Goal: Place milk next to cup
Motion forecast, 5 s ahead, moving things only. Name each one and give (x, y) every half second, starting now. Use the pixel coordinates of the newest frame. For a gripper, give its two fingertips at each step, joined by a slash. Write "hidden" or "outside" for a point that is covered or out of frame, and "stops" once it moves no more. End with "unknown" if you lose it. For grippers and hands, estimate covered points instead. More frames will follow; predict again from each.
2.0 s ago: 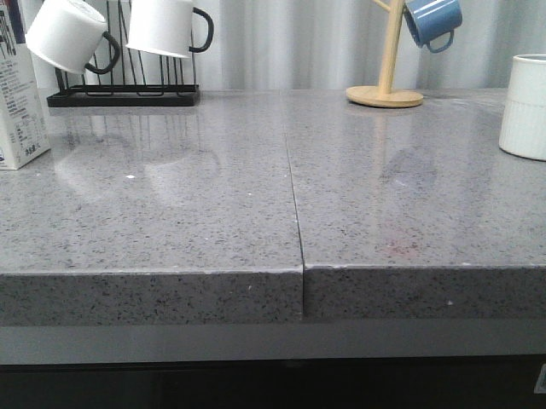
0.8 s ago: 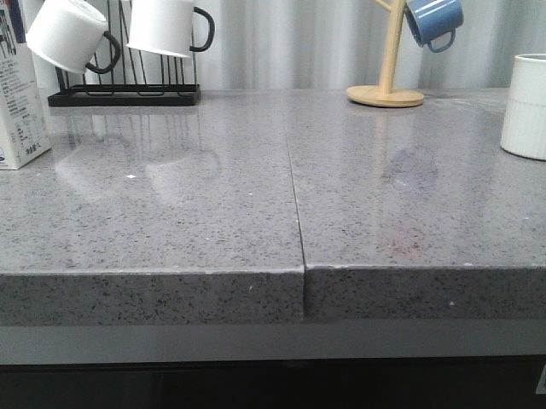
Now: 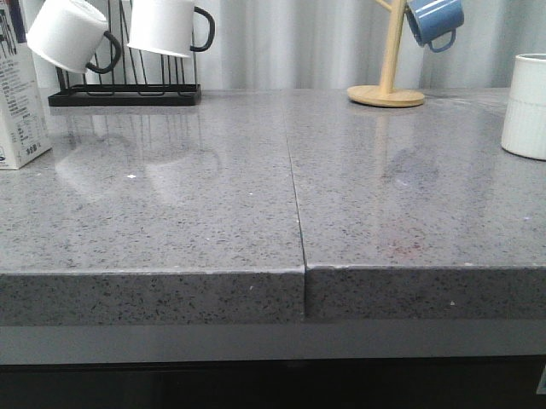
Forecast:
white HOME mug: (529, 107) (529, 107) (529, 107) (529, 104) (502, 90) (433, 60) (352, 68) (328, 91) (307, 109) stops
robot's right gripper: outside outside outside outside outside (488, 57)/(491, 56) (383, 77)/(385, 76) (361, 104)/(363, 104) (346, 115)/(348, 114) (366, 102)/(396, 100) outside

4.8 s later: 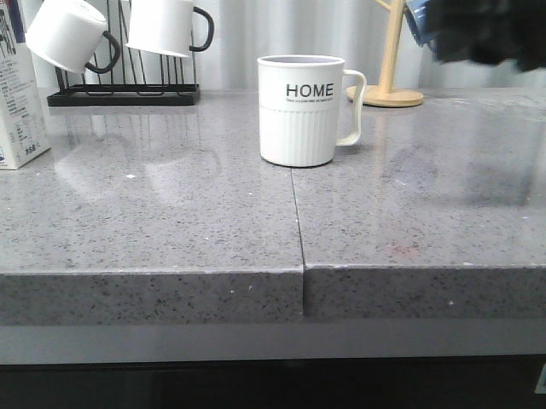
robot's left gripper: outside outside outside outside outside outside outside outside outside outside/(39, 89) (21, 117)/(84, 107)
robot's right gripper: (439, 39)/(474, 39) outside outside outside stops

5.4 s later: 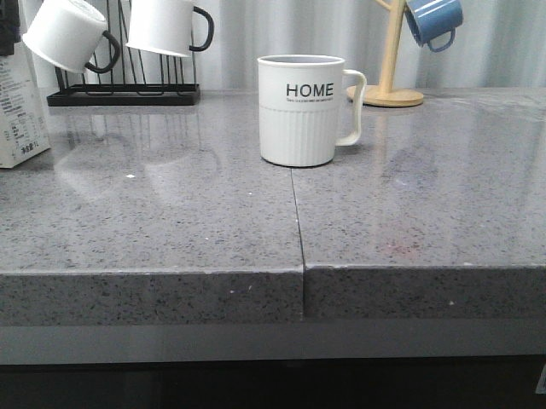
blue and white milk carton: (14, 91) (11, 90) (76, 58) (154, 52) (171, 70) (182, 75) (191, 80) (196, 84) stops
robot's left gripper: (35, 113)/(71, 106) (29, 104)/(65, 98) (124, 40)/(156, 29) (221, 53)/(255, 41) (223, 76)/(258, 63) (235, 93)/(270, 81) (244, 97)/(281, 84) (247, 105)/(306, 87) (214, 93)/(279, 71) (26, 15)/outside outside

